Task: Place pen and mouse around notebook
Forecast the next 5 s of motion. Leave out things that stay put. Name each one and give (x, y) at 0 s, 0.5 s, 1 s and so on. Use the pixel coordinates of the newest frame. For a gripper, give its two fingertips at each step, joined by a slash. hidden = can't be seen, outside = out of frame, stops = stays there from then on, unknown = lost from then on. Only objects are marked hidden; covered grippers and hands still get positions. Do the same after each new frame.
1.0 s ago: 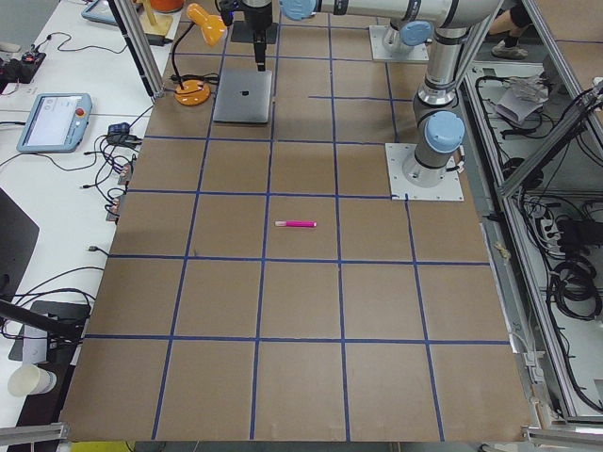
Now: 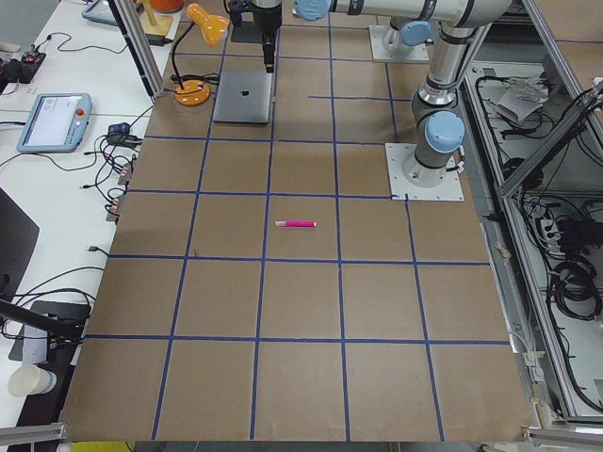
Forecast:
pink pen: (296, 224) (296, 224) (296, 224) (296, 224) (296, 224) (296, 221) (295, 210) (289, 169) (290, 129) (297, 99) (298, 99)
white computer mouse: (303, 11) (303, 11) (303, 11) (303, 11) (303, 11) (304, 10) (299, 9) (274, 9) (259, 16) (257, 26) (258, 29)
right gripper: (269, 73)/(269, 67) (273, 146)/(274, 139) (277, 214)/(278, 206) (283, 222)/(284, 214) (288, 228)/(288, 220) (289, 225)/(289, 219) (290, 214)/(289, 209) (287, 172)/(284, 168) (290, 131)/(285, 129) (299, 102)/(293, 101) (300, 101)/(294, 100)
left gripper: outside outside outside outside (305, 14)/(304, 7) (306, 14)/(305, 7) (301, 14)/(300, 6) (276, 13)/(275, 6) (260, 21)/(260, 13) (257, 30)/(257, 23) outside

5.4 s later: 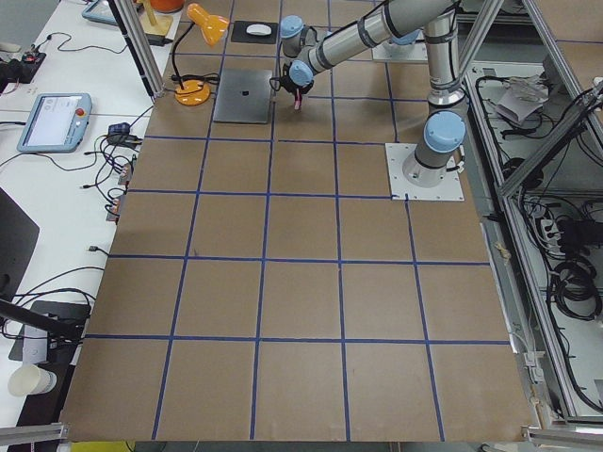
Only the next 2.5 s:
right gripper: (301, 100)/(295, 100) (302, 94)/(289, 93) (302, 90)/(289, 87) (300, 86)/(292, 83) (295, 82)/(291, 78) (287, 79)/(287, 73)

